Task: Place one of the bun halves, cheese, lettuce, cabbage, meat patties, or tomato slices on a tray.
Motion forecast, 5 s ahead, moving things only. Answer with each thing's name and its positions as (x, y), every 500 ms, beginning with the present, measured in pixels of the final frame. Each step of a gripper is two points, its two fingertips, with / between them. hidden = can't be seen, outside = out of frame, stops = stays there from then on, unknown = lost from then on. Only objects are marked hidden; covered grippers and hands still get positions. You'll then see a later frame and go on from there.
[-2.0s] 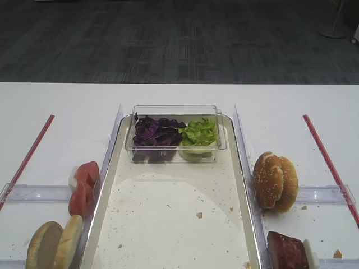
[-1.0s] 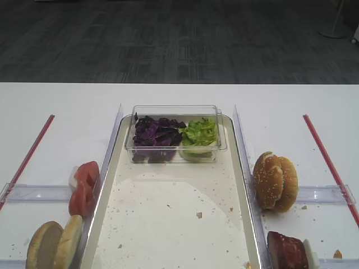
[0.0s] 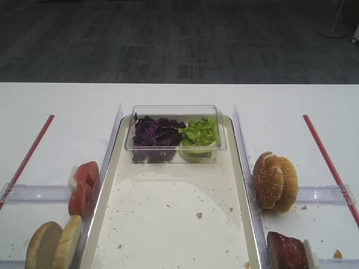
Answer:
robot's left gripper: outside outside outside/(21, 230) (15, 254)/(52, 258) (41, 266)/outside (59, 250)/(92, 256) (61, 247)/(93, 255) (60, 241)/(85, 247) (63, 242)/(82, 246) (63, 248)/(77, 252) (64, 248)/(71, 250)

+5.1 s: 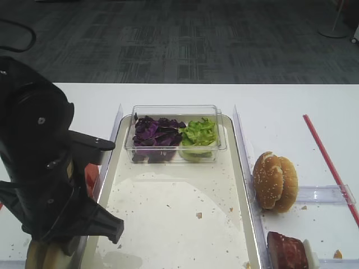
plain bun half: (61, 247) (74, 227) (90, 198) (129, 193) (149, 187) (160, 194) (166, 203) (167, 204) (166, 202) (165, 200) (163, 203)
robot's left gripper: (64, 247)/(71, 249) (73, 215)/(80, 218) (90, 186)/(97, 189) (128, 186)/(134, 188) (151, 177)/(155, 177) (159, 188)/(163, 187) (164, 201)/(167, 200) (166, 197)/(170, 196) (165, 191)/(169, 190) (161, 194)/(164, 193) (157, 200)/(162, 199)

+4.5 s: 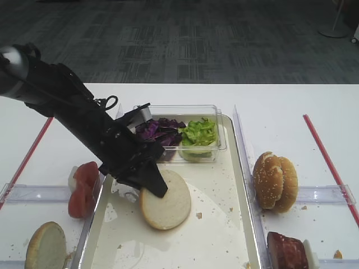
plain bun half: (165, 200) (163, 204) (163, 207) (165, 209) (165, 211) stops
robot's left gripper: (161, 194)/(164, 194) (157, 200)/(162, 199) (152, 198)/(167, 196) (157, 195)/(175, 191) (154, 196)/(176, 192) (148, 197)/(170, 195) (139, 161)/(162, 162) (89, 115)/(116, 123) (50, 107)/(79, 115) (9, 104)/(41, 108) (4, 104)/(36, 107)

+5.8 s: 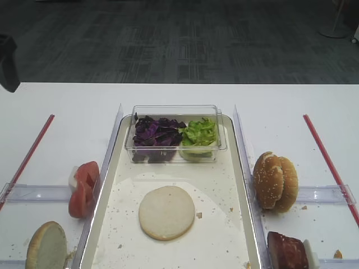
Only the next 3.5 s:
robot's left gripper: outside/(8, 83) outside outside outside stops

